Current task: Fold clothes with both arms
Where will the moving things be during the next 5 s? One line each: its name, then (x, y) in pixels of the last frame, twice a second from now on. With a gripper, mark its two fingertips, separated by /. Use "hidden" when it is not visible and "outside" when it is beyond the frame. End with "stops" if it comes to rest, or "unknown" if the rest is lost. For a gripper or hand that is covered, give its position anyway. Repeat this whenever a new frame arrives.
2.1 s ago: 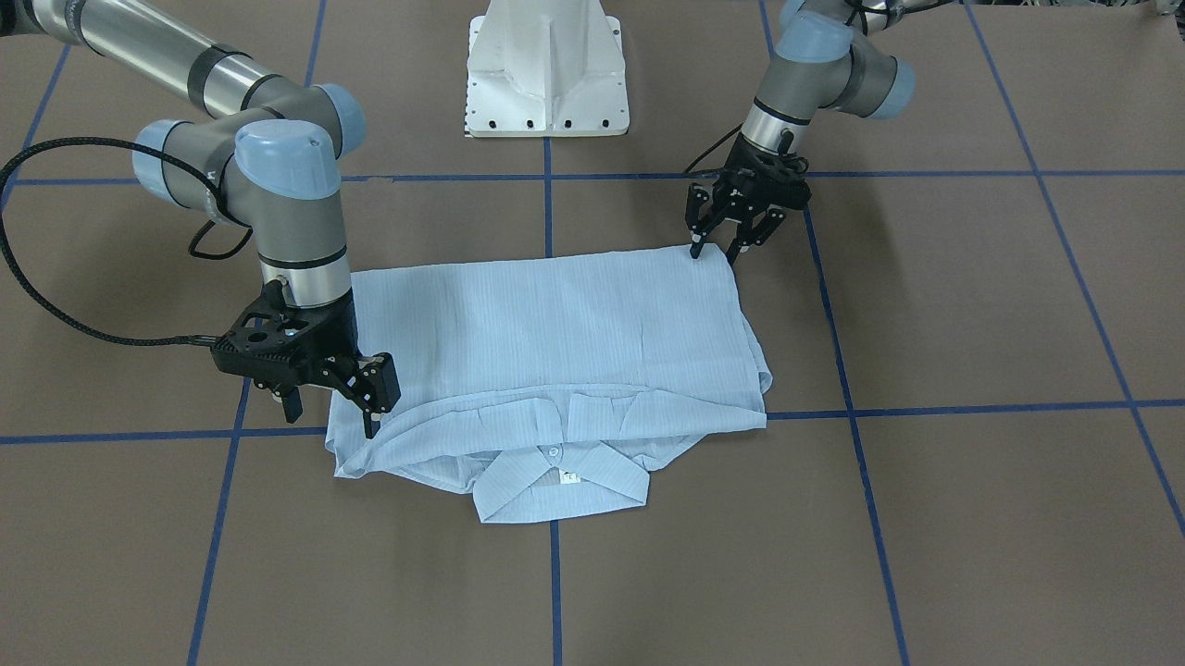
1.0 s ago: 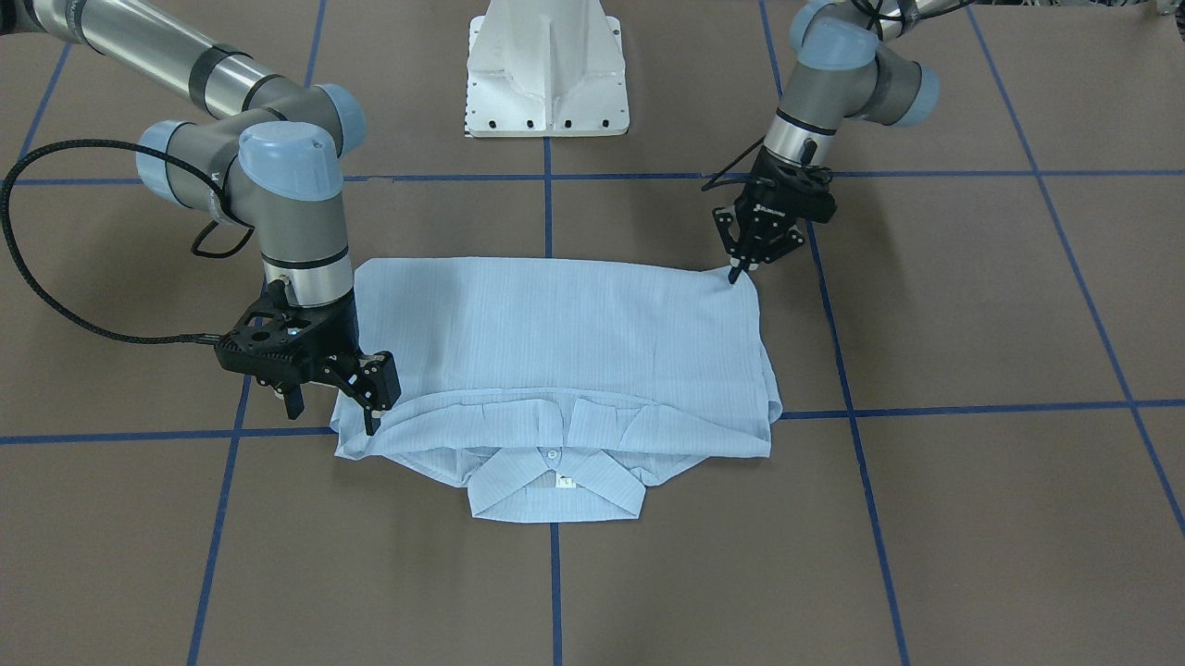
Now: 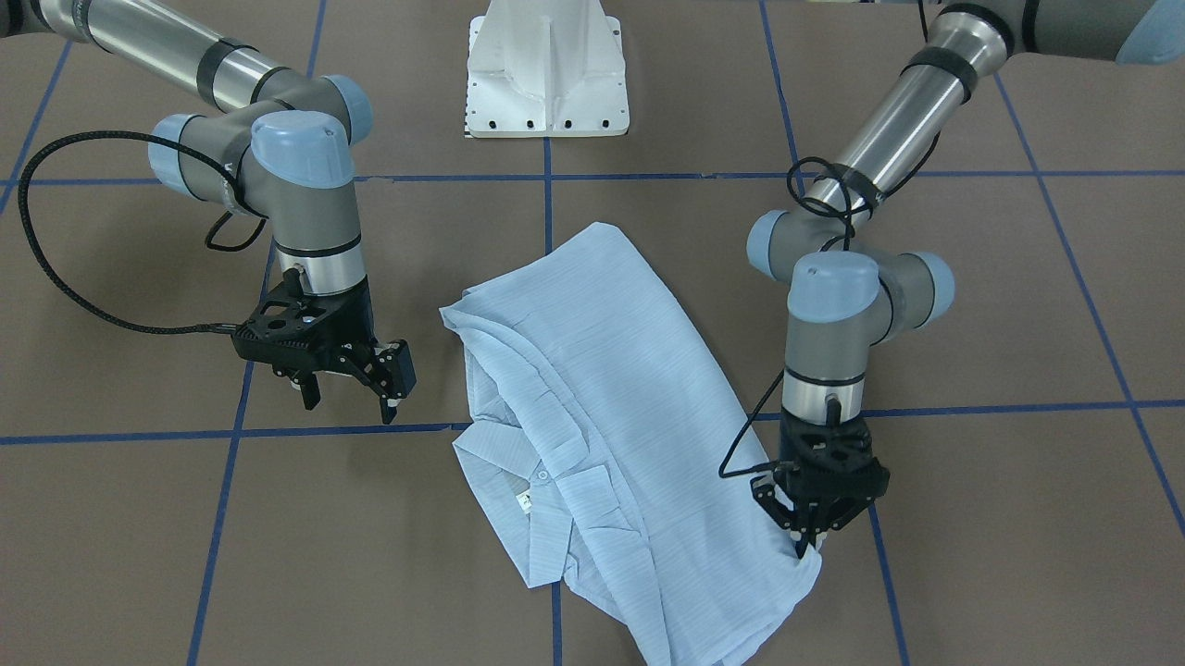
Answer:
light blue shirt: (622, 450) (630, 460) (637, 470) stops
robot's left gripper: (803, 562)/(802, 562) (809, 613)/(807, 613) (861, 565)/(795, 550) (872, 539)/(795, 521) (862, 529)/(788, 512) stops
robot's right gripper: (388, 418)/(318, 405) (404, 411)/(334, 399) (462, 422)/(397, 403) (513, 439)/(454, 415) (494, 436)/(449, 416) (490, 430)/(447, 411) (489, 427)/(449, 410) (475, 422)/(471, 420) (481, 425)/(481, 425) (484, 436)/(479, 434) (479, 443)/(469, 438)

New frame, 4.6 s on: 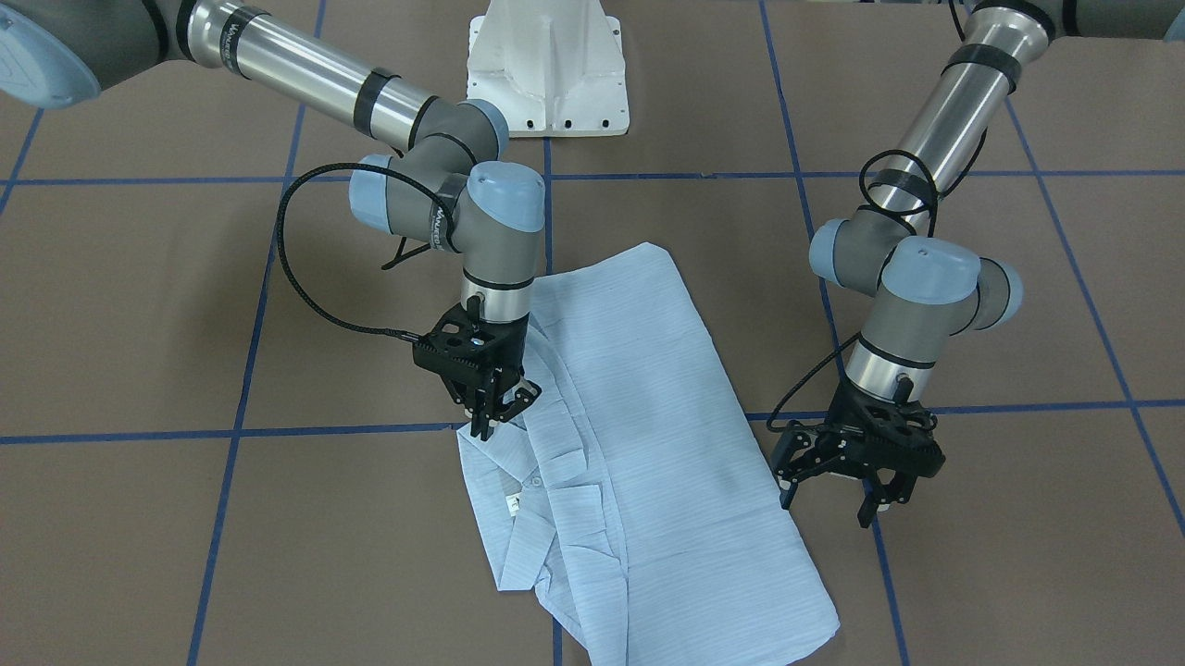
light blue shirt: (637, 470) (637, 470) (637, 470) (637, 470) (637, 470) (636, 469) (635, 468) (583, 453) (525, 437) stops
robot's left gripper: (859, 523)/(786, 505) (860, 521)/(788, 504) (860, 521)/(788, 504) (860, 521)/(788, 503) (860, 521)/(788, 503) (860, 520)/(788, 503) (859, 519)/(788, 501) (853, 516)/(783, 498) (845, 511)/(775, 494) (841, 505)/(771, 487) (825, 495)/(755, 473)
robot's right gripper: (483, 438)/(477, 435) (480, 443)/(468, 438) (482, 444)/(464, 436) (480, 443)/(460, 434) (480, 443)/(454, 431) (482, 442)/(459, 431) (479, 435)/(476, 433) (430, 387)/(427, 386) (375, 351)/(372, 350) (377, 349)/(361, 344) (426, 344)/(363, 324)

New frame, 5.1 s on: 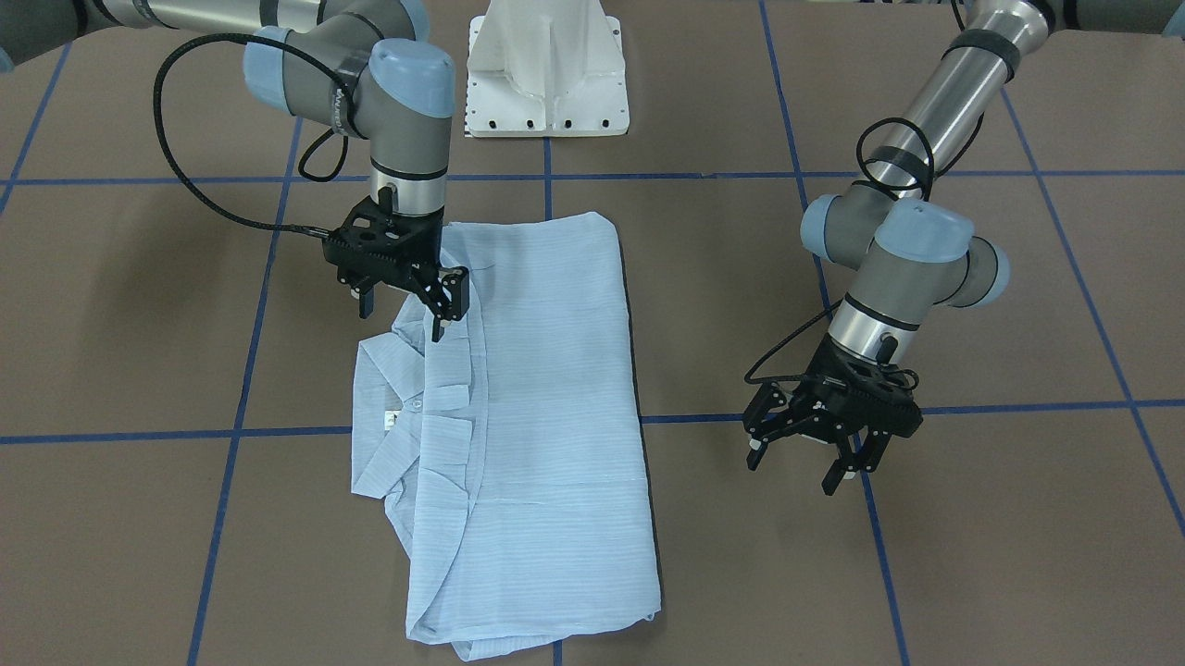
robot's left gripper: (822, 489)/(753, 465) (830, 448)/(770, 411) (829, 437)/(770, 392) stops
robot's right gripper: (436, 337)/(371, 315) (466, 301)/(401, 284) (496, 265)/(433, 259) (480, 259)/(418, 262) (457, 270)/(395, 275) (419, 277)/(355, 280) (410, 277)/(343, 280) (482, 296)/(423, 304) (486, 269)/(450, 280) (465, 252)/(452, 256) (453, 256)/(453, 256)

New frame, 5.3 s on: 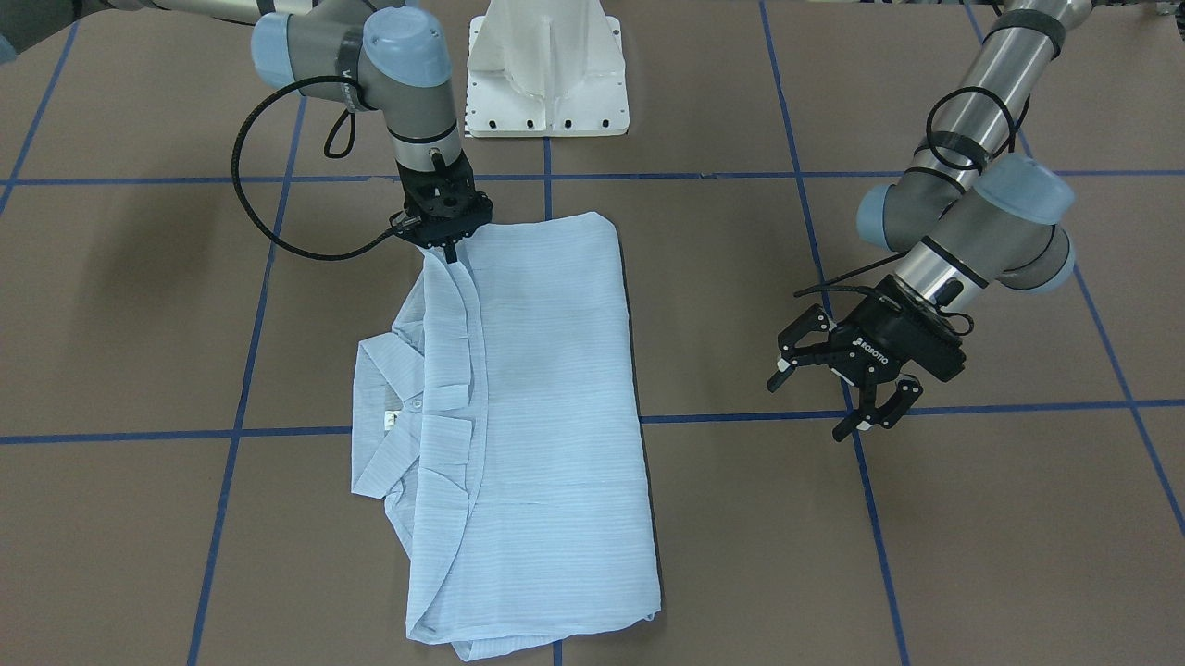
robot's left gripper: (831, 436)/(771, 390) (833, 437)/(773, 392) (833, 437)/(773, 392) (833, 437)/(773, 392) (840, 434)/(780, 391) (839, 433)/(780, 391) (844, 431)/(785, 390) (837, 416)/(780, 370) (794, 368)/(741, 316) (751, 329)/(693, 292) (688, 262)/(627, 245)
robot's right gripper: (451, 260)/(451, 260) (468, 265)/(447, 271) (469, 265)/(446, 272) (457, 269)/(457, 269) (407, 258)/(407, 258) (363, 250)/(363, 250) (373, 258)/(362, 255) (373, 262)/(309, 251) (343, 251)/(267, 251) (289, 261)/(221, 264) (281, 265)/(212, 267)

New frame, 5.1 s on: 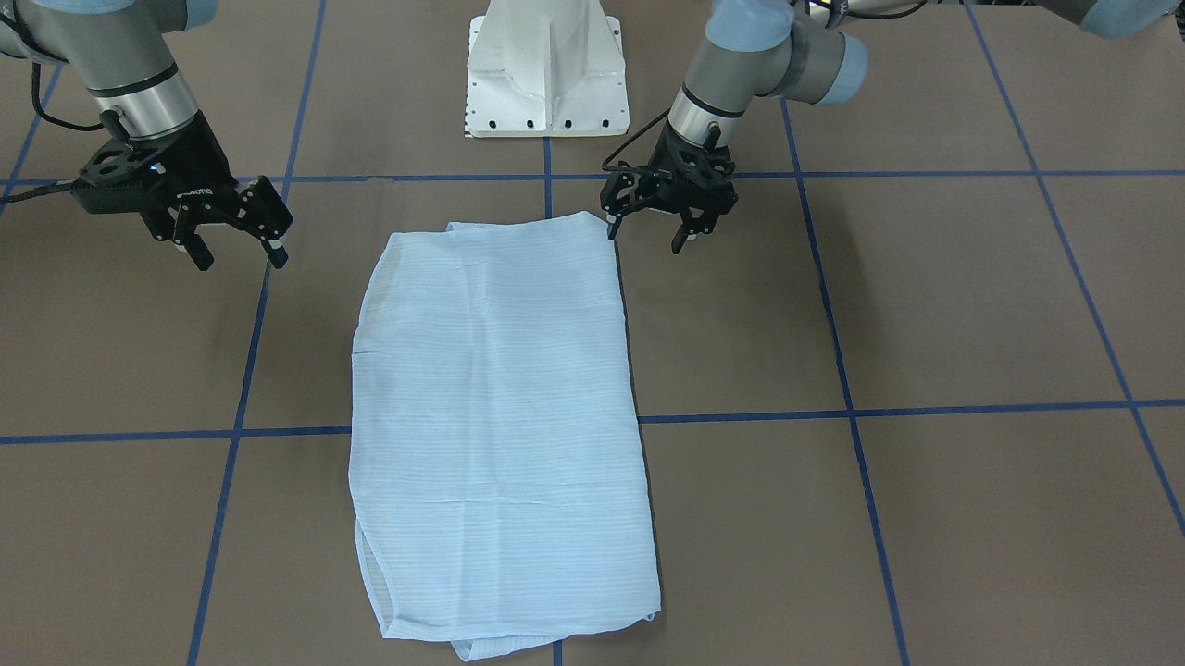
robot's left gripper: (674, 252)/(614, 238) (645, 240)/(594, 232) (635, 247)/(587, 241) (623, 239)/(581, 234) (611, 235)/(577, 230) (593, 235)/(588, 234) stops
robot's right gripper: (281, 265)/(213, 267) (282, 266)/(213, 268) (280, 267)/(211, 269) (279, 268)/(210, 270) (278, 272)/(209, 272) (282, 273)/(214, 273) (356, 254)/(303, 244) (444, 227)/(405, 202) (470, 227)/(441, 204) (466, 238)/(443, 217) (464, 243)/(443, 225)

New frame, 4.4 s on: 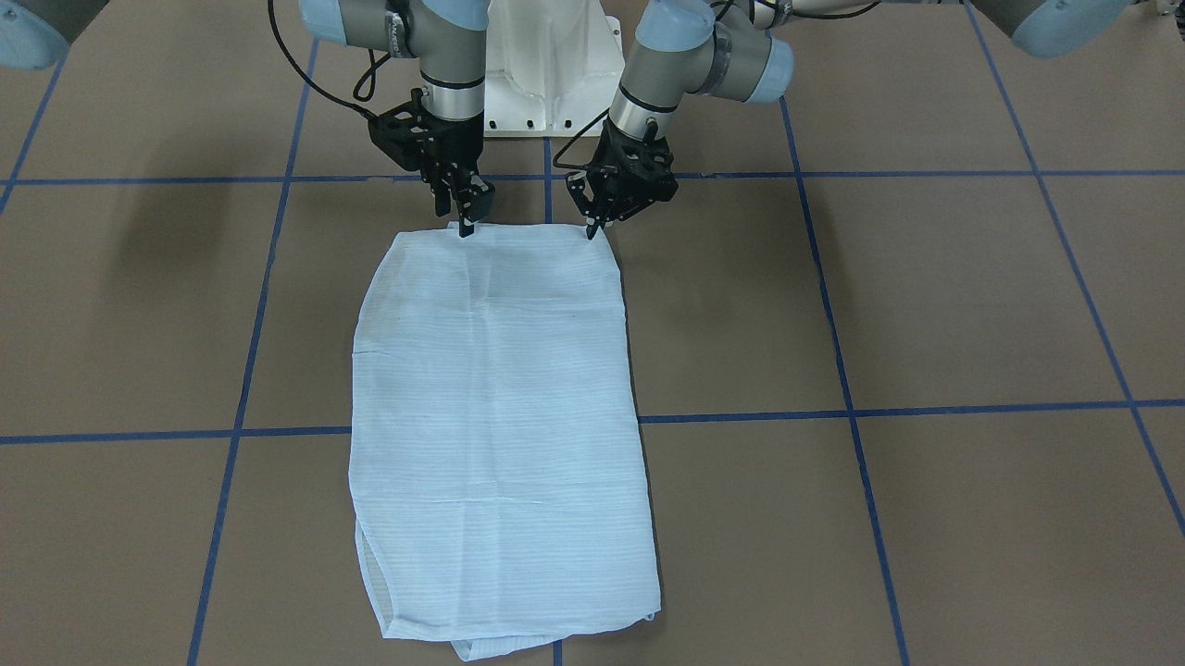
light blue shirt: (500, 435) (500, 435) (500, 435) (500, 435) (501, 431) (506, 402) (512, 350) (519, 305) (522, 349) (527, 380) (532, 392)
robot's left gripper: (592, 238)/(591, 237) (592, 235)/(591, 235) (592, 235)/(592, 235) (592, 234)/(591, 234) (587, 226)/(587, 226) (571, 171)/(571, 171) (576, 80)/(575, 79) (596, 120)/(595, 119) (630, 238)/(629, 238) (643, 364)/(642, 364) (664, 434)/(662, 434)
robot's right gripper: (466, 236)/(443, 216) (464, 244)/(443, 225) (467, 241)/(448, 224) (460, 235)/(460, 235) (458, 239)/(458, 239) (454, 188)/(454, 188) (442, 110)/(442, 110) (447, 167)/(447, 167) (445, 285)/(445, 285) (465, 385)/(465, 385) (486, 430)/(486, 430)

